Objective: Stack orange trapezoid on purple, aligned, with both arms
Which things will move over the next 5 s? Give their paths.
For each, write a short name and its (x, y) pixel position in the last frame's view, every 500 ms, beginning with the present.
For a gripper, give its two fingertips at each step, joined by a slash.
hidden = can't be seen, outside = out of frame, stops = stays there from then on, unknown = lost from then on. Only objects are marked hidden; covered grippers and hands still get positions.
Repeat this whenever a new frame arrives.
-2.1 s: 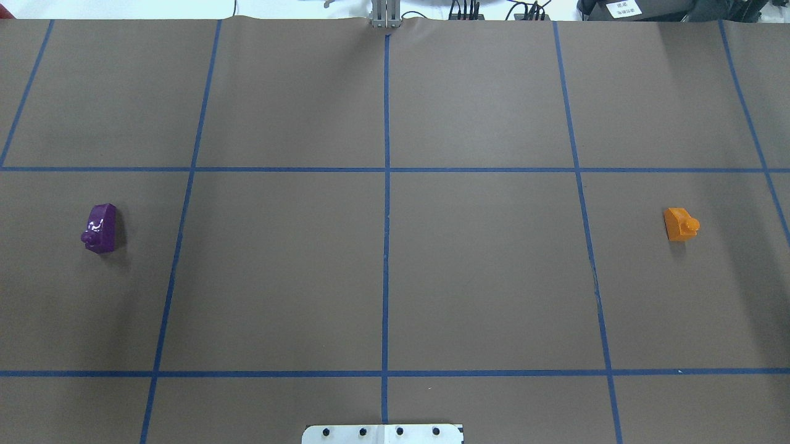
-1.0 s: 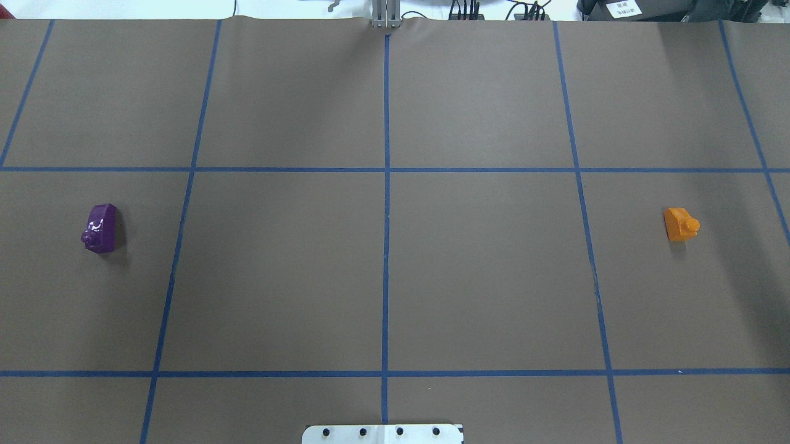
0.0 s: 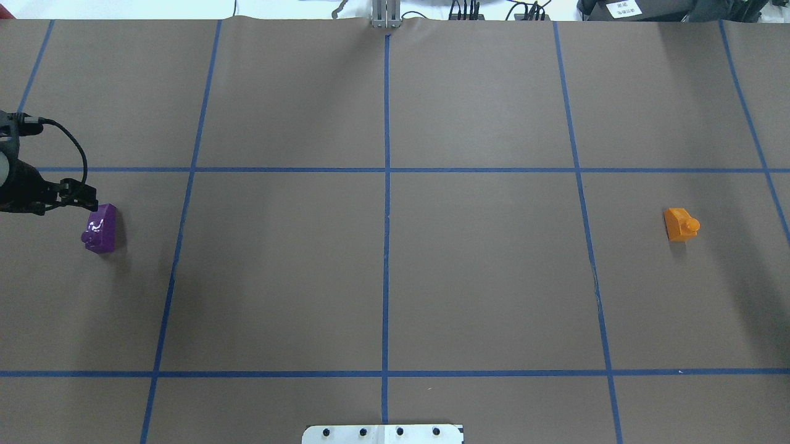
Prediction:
purple trapezoid block: (100, 228) (100, 228) (117, 223) (163, 210) (219, 200) (315, 200) (368, 193) (380, 190) (382, 192) stops
robot's left gripper: (45, 210)/(95, 207) (73, 221)/(119, 218) (85, 229)/(119, 228) (106, 225)/(124, 224) (219, 193)/(238, 194) (345, 189)/(363, 193) (367, 182)/(381, 189) (379, 186)/(392, 195) (377, 192)/(390, 201) (365, 158)/(402, 180) (344, 123)/(389, 143)
robot's right gripper: outside outside outside outside outside outside outside outside outside outside (757, 170)/outside

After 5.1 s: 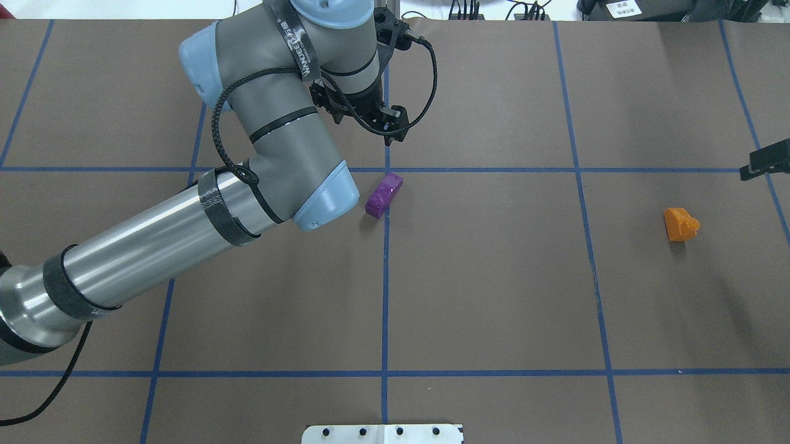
orange trapezoid block: (680, 223) (680, 223) (680, 223) (678, 223) (677, 222) (673, 219) (636, 178) (575, 142) (387, 138) (364, 162) (375, 180)
robot's left gripper: (342, 121)/(388, 141) (336, 115)/(383, 136) (334, 116)/(380, 136) (329, 118)/(375, 138) (326, 119)/(372, 140) (322, 120)/(369, 140) (265, 111)/(314, 133) (112, 98)/(161, 121) outside/(8, 111) outside outside
robot's right gripper: (746, 177)/outside (688, 217)/(735, 219) (668, 225)/(712, 226) (656, 224)/(699, 225) (659, 228)/(699, 228) (665, 226)/(681, 226) (628, 170)/(645, 172) (518, 131)/(536, 135) (382, 139)/(399, 147) (357, 165)/(371, 175) (371, 177)/(384, 188)

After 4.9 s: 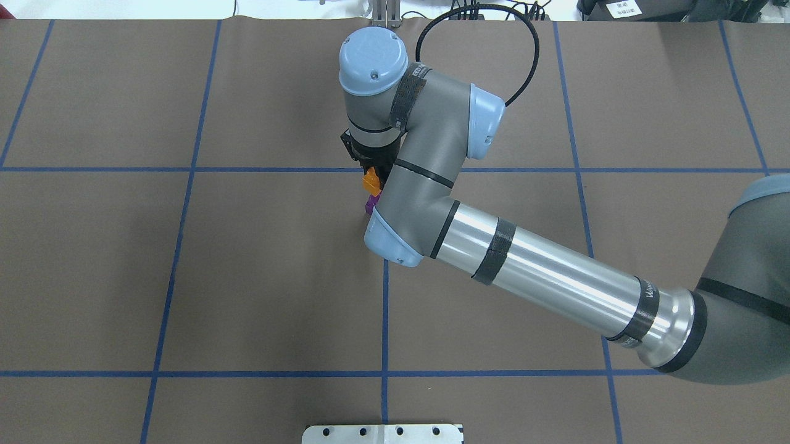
robot's right gripper: (371, 176)/(384, 186) (370, 185)/(383, 195) (370, 189)/(383, 199) (373, 191)/(385, 201) (375, 193)/(388, 202) (375, 193)/(388, 202) (371, 195)/(384, 204) (363, 185)/(386, 200) (354, 137)/(394, 166) (459, 102)/(513, 122) (690, 103)/(747, 105)

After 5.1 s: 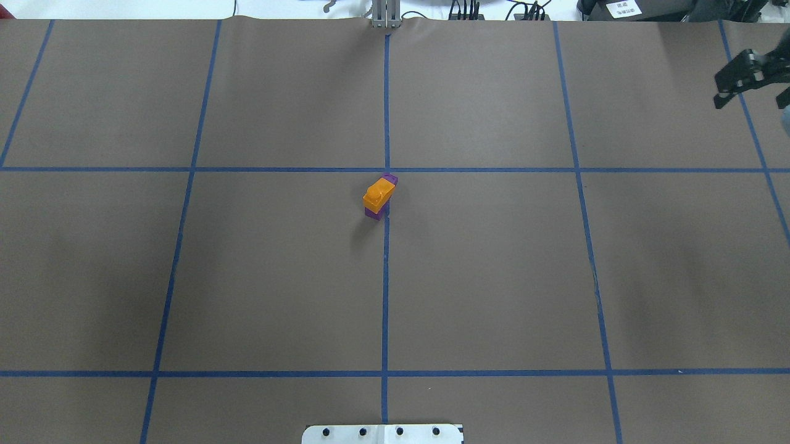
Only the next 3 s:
robot's right gripper: (712, 106)/(769, 107) (788, 137)/outside outside outside stops

